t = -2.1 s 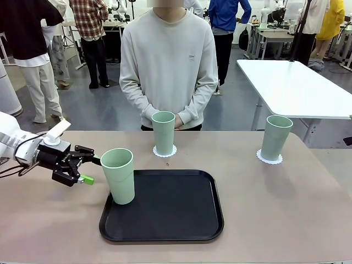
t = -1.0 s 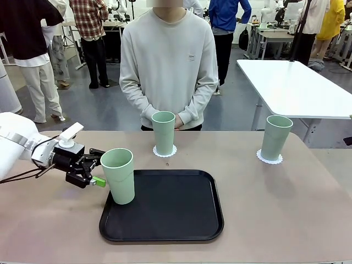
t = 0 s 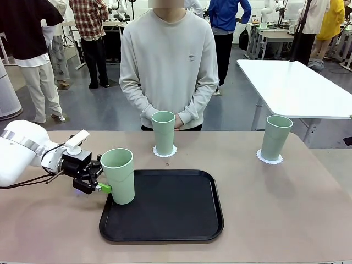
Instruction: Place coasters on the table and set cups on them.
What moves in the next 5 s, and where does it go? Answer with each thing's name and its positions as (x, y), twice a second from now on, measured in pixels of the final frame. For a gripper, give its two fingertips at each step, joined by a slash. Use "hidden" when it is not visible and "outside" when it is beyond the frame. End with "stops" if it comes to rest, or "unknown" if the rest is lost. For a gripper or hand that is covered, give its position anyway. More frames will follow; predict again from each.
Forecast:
light green cup: (119, 175) (120, 175) (120, 175) (117, 172) (108, 148) (99, 126) (96, 121) (93, 120) (69, 111) (34, 100) (27, 97)
robot's left gripper: (111, 190)/(124, 172) (116, 193)/(130, 175) (129, 189)/(132, 185) (120, 194)/(133, 178) (109, 165)/(121, 149) (104, 147)/(116, 131) (102, 144)/(114, 127) (102, 145)/(114, 128) (73, 131)/(82, 116) (40, 115)/(44, 103) (36, 111)/(40, 101)

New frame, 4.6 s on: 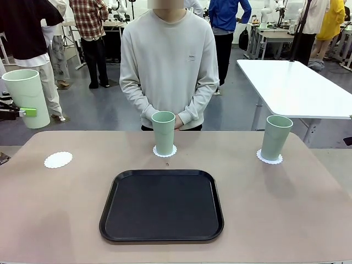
light green cup: (27, 97) (26, 97) (30, 101) (39, 118) (43, 129) (46, 133) (49, 136) (51, 139) stops
robot's left gripper: (37, 113)/(41, 102) (36, 111)/(40, 102) (40, 114)/(43, 105) (48, 130)/(51, 121) (53, 144)/(56, 134) (56, 149)/(59, 138) (58, 152)/(60, 141) (58, 151)/(61, 140) (59, 153)/(61, 142) stops

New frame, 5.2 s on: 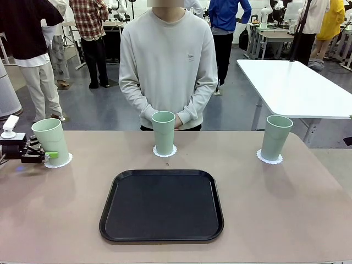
robot's left gripper: (58, 155)/(61, 142) (54, 154)/(58, 141) (50, 155)/(53, 142) (39, 157)/(43, 145) (19, 149)/(18, 141) (20, 134)/(14, 130) (16, 138)/(9, 131) (13, 140)/(5, 132) (14, 140)/(6, 132) (2, 153)/outside outside

